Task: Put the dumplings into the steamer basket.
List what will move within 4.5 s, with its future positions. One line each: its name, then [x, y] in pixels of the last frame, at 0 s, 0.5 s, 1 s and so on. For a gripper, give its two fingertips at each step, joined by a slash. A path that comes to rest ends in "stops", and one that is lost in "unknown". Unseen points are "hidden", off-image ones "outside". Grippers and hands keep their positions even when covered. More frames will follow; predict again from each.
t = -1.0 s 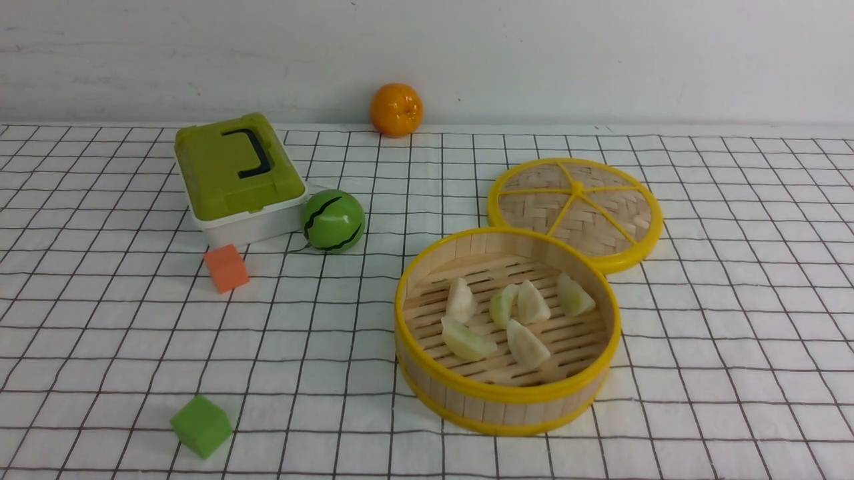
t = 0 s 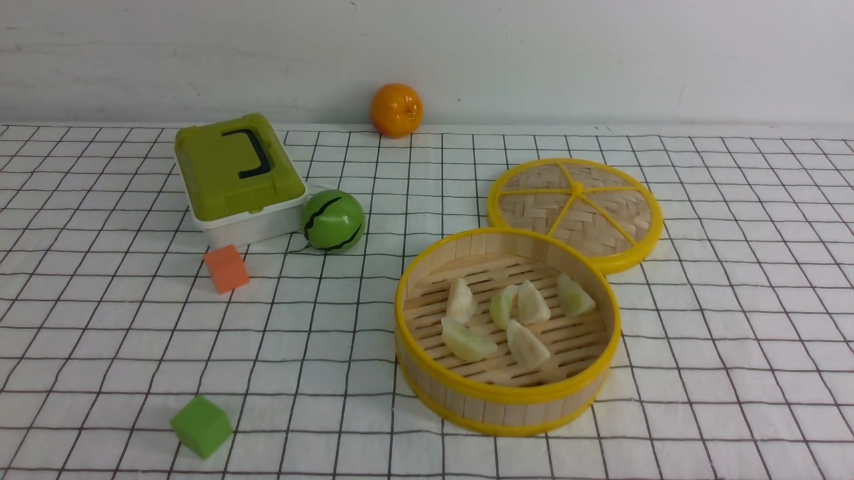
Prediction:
robot's left gripper: outside outside [92, 455]/[101, 459] outside outside outside outside outside outside outside

